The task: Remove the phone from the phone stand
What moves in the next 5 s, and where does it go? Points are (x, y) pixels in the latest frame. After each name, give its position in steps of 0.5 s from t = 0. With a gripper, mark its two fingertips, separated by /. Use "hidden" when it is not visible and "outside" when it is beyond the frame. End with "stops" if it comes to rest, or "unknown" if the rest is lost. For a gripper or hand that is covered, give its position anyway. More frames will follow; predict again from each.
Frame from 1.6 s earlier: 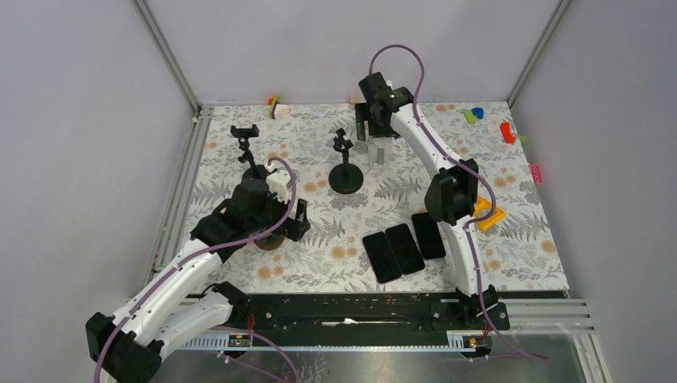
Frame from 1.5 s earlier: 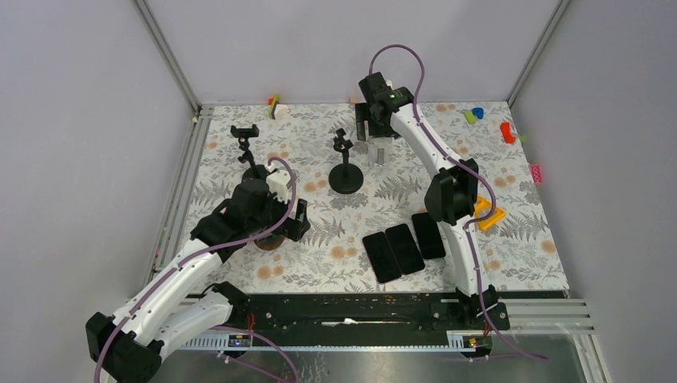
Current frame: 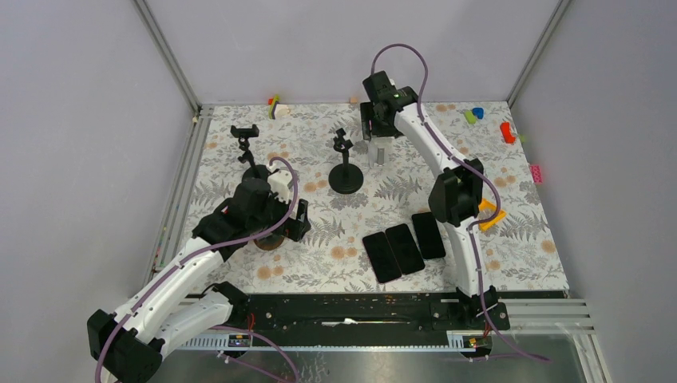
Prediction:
black smartphone: (382, 125) (396, 121) (407, 124) (389, 184) (372, 238) stops
robot's left gripper: (283, 213)/(310, 225) (283, 213)/(309, 225) (285, 195)/(312, 208) (312, 185)/(328, 214) (359, 220)/(352, 259) (372, 226)/(369, 263) (372, 222)/(374, 257) stops
robot's right gripper: (372, 139)/(395, 136) (376, 125)/(401, 122) (398, 137)/(426, 131) (394, 210)/(410, 193) (381, 255)/(384, 229) (378, 261)/(378, 232) stops

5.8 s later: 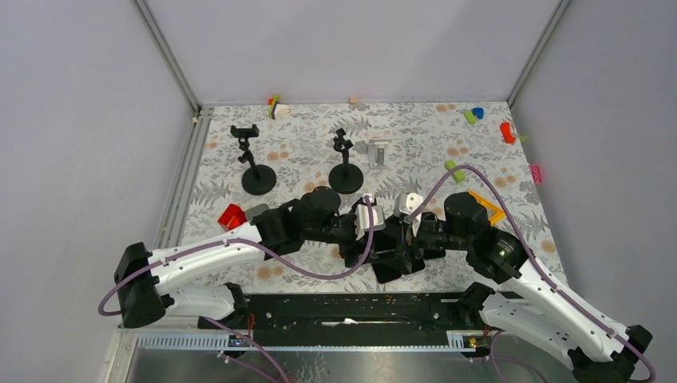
black smartphone: (380, 240) (381, 236) (346, 223) (348, 221) (347, 221) (344, 221) (344, 221) (344, 222) (344, 222) (340, 243) (345, 262)
robot's left gripper: (376, 230)/(380, 256) (369, 230)/(380, 253) (352, 226)/(353, 226) (345, 223)/(345, 223) (330, 205)/(356, 218) (339, 204)/(361, 219) (341, 205)/(363, 218) (344, 208)/(365, 224) (346, 210)/(362, 221) (333, 226)/(352, 234) (339, 250)/(361, 254)
robot's right gripper: (376, 259)/(382, 224) (380, 255)/(393, 224) (390, 260)/(398, 224) (392, 251)/(404, 216) (389, 235)/(413, 215) (389, 236)/(415, 223) (390, 245)/(415, 231) stops

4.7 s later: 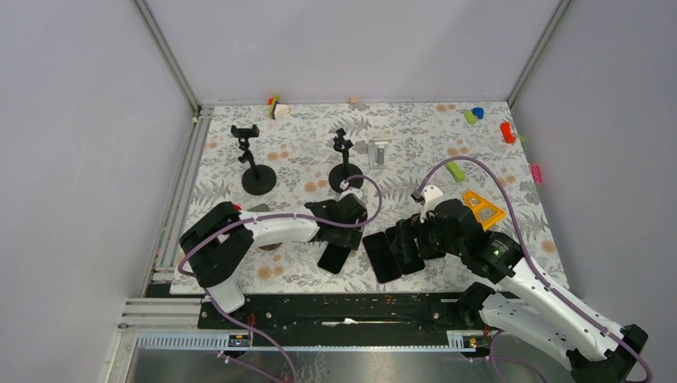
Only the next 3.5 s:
black smartphone: (338, 251) (345, 262) (340, 264) stops
robot's left gripper: (335, 238)/(355, 244) (340, 251)/(361, 253) (334, 253)/(362, 256) (322, 229)/(352, 237) (284, 187)/(315, 188) (250, 194)/(279, 185) (244, 198)/(274, 193) (243, 199)/(273, 194)
robot's right gripper: (391, 247)/(416, 234) (392, 248)/(417, 236) (395, 248)/(421, 236) (388, 242)/(416, 235) (399, 215)/(425, 222) (433, 197)/(457, 210) (452, 206)/(478, 215) (454, 203)/(481, 212)

